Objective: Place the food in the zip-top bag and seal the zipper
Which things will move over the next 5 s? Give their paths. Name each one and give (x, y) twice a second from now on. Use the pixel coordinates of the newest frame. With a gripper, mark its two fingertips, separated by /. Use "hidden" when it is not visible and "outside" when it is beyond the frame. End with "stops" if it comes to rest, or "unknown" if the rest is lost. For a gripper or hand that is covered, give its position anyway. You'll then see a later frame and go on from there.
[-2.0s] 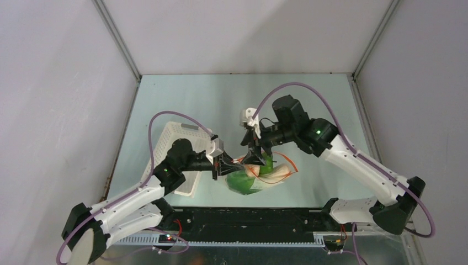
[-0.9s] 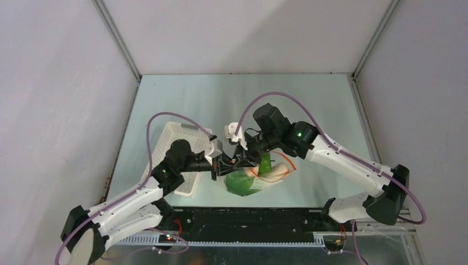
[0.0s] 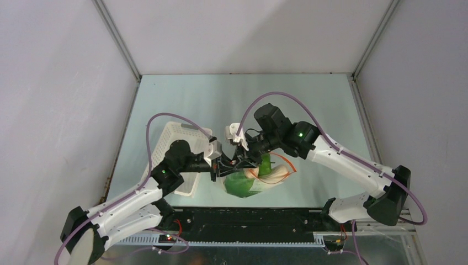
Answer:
left gripper: (240, 167)/(240, 169) (239, 168)/(239, 170) (239, 168)/(239, 170) (239, 166)/(239, 169) (238, 164)/(238, 166) (239, 163)/(239, 166) (240, 164)/(240, 166) (241, 162)/(241, 164) (241, 159)/(241, 161) stops
right gripper: (237, 164)/(243, 166) (236, 163)/(241, 166) (236, 163)/(241, 165) (237, 162)/(241, 164) (238, 160)/(242, 161) (239, 160)/(243, 161) (239, 160)/(243, 162) (240, 158)/(244, 160) (240, 156)/(244, 158) (242, 156)/(245, 157) (244, 157)/(252, 160)

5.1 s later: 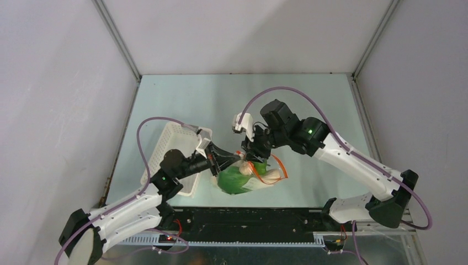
clear zip-top bag with orange zipper: (249, 173) (249, 173) (249, 173) (256, 173) (261, 173) (258, 174) (251, 173) (249, 174) (252, 175) (261, 175) (264, 165)
green bell pepper: (258, 166) (258, 165) (257, 165) (263, 164) (268, 167) (267, 168) (261, 167) (261, 168) (263, 170) (269, 173) (271, 161)
bok choy with white stalk: (246, 179) (246, 179) (246, 179) (254, 181) (259, 181) (255, 181) (247, 180) (247, 181) (250, 181) (260, 181) (261, 171)
white garlic bulb: (246, 168) (246, 168) (246, 168) (248, 165) (250, 165) (249, 166) (244, 166) (246, 167) (250, 166) (255, 163) (255, 154)
left gripper: (240, 157)/(240, 159) (240, 157)/(240, 159) (240, 157)/(240, 159) (241, 151)/(246, 165) (246, 152)/(253, 165) (249, 155)/(252, 160) (247, 156)/(247, 159) (246, 155)/(246, 157) (245, 151)/(247, 157) (238, 143)/(246, 159) (241, 154)/(248, 164)
right gripper: (245, 157)/(253, 160) (243, 155)/(251, 158) (242, 154)/(246, 155) (243, 150)/(246, 152) (244, 149)/(248, 151) (245, 151)/(249, 152) (244, 153)/(248, 154) (248, 155)/(252, 156) (250, 153)/(253, 155) (251, 149)/(254, 151) (250, 138)/(254, 140)

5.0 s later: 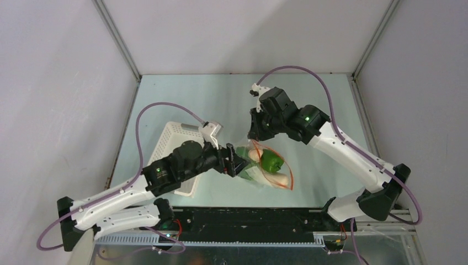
clear zip-top bag with orange zipper: (264, 165) (256, 158) (257, 156) (256, 150) (268, 149) (267, 152) (262, 155) (255, 159) (253, 168) (251, 173) (244, 179)
green bell pepper: (271, 162) (263, 156) (259, 157) (252, 154) (259, 153) (260, 155) (256, 158) (254, 163) (255, 170) (249, 180) (233, 188)
bok choy with white stalk: (262, 171) (254, 164) (254, 163) (257, 152) (274, 150) (271, 152) (266, 155) (255, 158) (249, 165) (247, 168) (249, 177)
white garlic bulb: (255, 154) (252, 145) (255, 142) (255, 138) (263, 138) (263, 140) (259, 143) (263, 148) (268, 161) (266, 174) (251, 191)
left gripper: (241, 154)/(248, 164) (245, 143)/(252, 161) (235, 144)/(240, 164) (234, 149)/(239, 167) (239, 152)/(244, 163) (241, 153)/(246, 164) (239, 161)/(240, 164) (230, 156)/(231, 160) (232, 155)/(232, 159) stops
right gripper: (250, 138)/(254, 140) (249, 132)/(252, 133) (254, 127)/(257, 129) (258, 127)/(261, 129) (263, 128)/(266, 129) (263, 130)/(266, 132) (261, 132)/(263, 135) (270, 136)/(272, 138) (281, 141)/(283, 144) (280, 134)/(282, 136) (241, 167)/(245, 170)

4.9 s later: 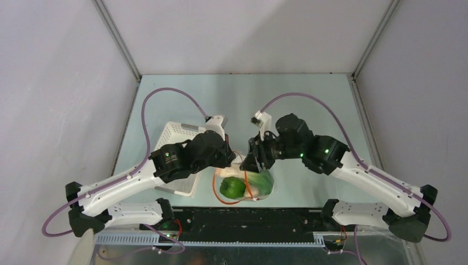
clear zip-top bag with orange zipper: (244, 179) (244, 180) (243, 180) (243, 178) (242, 176) (243, 172) (248, 167) (243, 167) (235, 155) (244, 153) (248, 155)
green bell pepper: (233, 188) (234, 189) (233, 188) (231, 184) (229, 181) (228, 176) (232, 170) (231, 169) (239, 162) (242, 161) (243, 159)
bok choy with white stalk: (249, 177) (249, 178) (250, 178) (250, 177) (250, 177) (251, 173) (254, 168) (249, 168) (233, 157) (250, 152) (255, 156)
white garlic bulb: (251, 191) (252, 192) (251, 191) (248, 191) (245, 190) (244, 187) (247, 183) (242, 184) (238, 178) (243, 175) (241, 174)
left gripper: (234, 154)/(234, 158) (233, 156)/(233, 159) (230, 156)/(231, 160) (225, 156)/(228, 162) (220, 157)/(224, 163) (221, 161)/(225, 166) (218, 164)/(220, 167) (219, 159)/(220, 162) (231, 142)/(231, 145) (230, 137)/(230, 140) (250, 142)/(250, 145)
right gripper: (241, 168)/(245, 170) (243, 164)/(247, 167) (245, 162)/(247, 165) (245, 161)/(248, 164) (246, 160)/(248, 163) (247, 156)/(250, 159) (253, 153)/(255, 156) (254, 154)/(256, 157) (256, 150)/(258, 153) (260, 153)/(261, 156) (254, 150)/(256, 153)

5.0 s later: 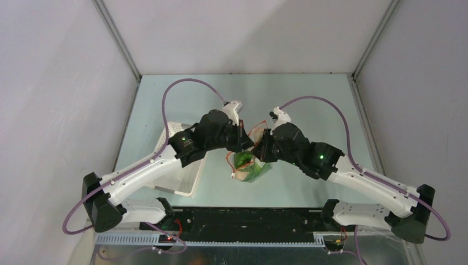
clear zip-top bag with orange zipper: (249, 155) (252, 153) (255, 159) (257, 160) (256, 161) (256, 158) (251, 157) (251, 156) (252, 156) (257, 156) (261, 157)
green bell pepper: (244, 159) (249, 158) (248, 158) (249, 160) (249, 161) (248, 158) (245, 154) (244, 155) (245, 154) (249, 151) (254, 149)
bok choy with white stalk: (256, 157) (259, 153) (263, 161) (264, 161) (263, 162) (264, 160) (259, 159) (258, 159) (259, 159) (263, 158) (266, 159)
white garlic bulb: (241, 173) (244, 169) (244, 172) (246, 176) (246, 177) (245, 174) (244, 172) (245, 173) (246, 173) (248, 170) (250, 169)
left gripper: (252, 143)/(252, 146) (259, 143)/(258, 146) (259, 141)/(258, 144) (257, 146)/(257, 149) (256, 145)/(256, 149) (260, 140)/(258, 144) (254, 130)/(260, 145) (230, 155)/(241, 166) (238, 162)/(247, 172) (246, 155)/(254, 164) (247, 153)/(256, 164)
right gripper: (253, 150)/(255, 153) (259, 150)/(260, 153) (257, 149)/(259, 152) (259, 149)/(260, 152) (257, 152)/(259, 155) (258, 150)/(259, 153) (260, 148)/(261, 151) (261, 147)/(262, 150) (262, 148)/(264, 151) (265, 149)/(267, 152) (267, 150)/(268, 153)

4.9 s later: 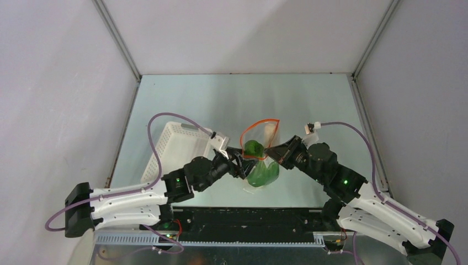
clear zip-top bag with orange zipper: (261, 157) (263, 157) (265, 157) (264, 161) (260, 166) (260, 172) (262, 178) (269, 183) (271, 185) (269, 187) (264, 188)
green bell pepper: (254, 149) (258, 151) (261, 152) (260, 154) (255, 159) (258, 163) (263, 169) (266, 179) (266, 182) stops
bok choy with white stalk: (265, 159) (268, 159) (271, 161) (268, 165) (264, 171) (263, 178) (264, 182) (267, 189) (268, 191) (267, 192) (263, 194)
white garlic bulb: (249, 168) (252, 170) (253, 171) (251, 173) (247, 177) (244, 179) (247, 183) (245, 185) stops
left gripper: (247, 152)/(256, 163) (249, 156)/(258, 166) (252, 160)/(252, 162) (250, 162)/(250, 164) (246, 164)/(247, 167) (247, 166)/(247, 169) (249, 169)/(250, 173) (249, 170)/(251, 177) (242, 167)/(247, 182) (240, 168)/(246, 184) (244, 172)/(247, 181)
right gripper: (266, 150)/(268, 153) (270, 150)/(271, 153) (271, 154)/(273, 157) (268, 148)/(270, 151) (259, 162)/(266, 166) (261, 167)/(267, 178) (263, 159)/(262, 181) (255, 169)/(258, 176) (254, 172)/(257, 176) (253, 170)/(256, 178) (249, 166)/(255, 180)

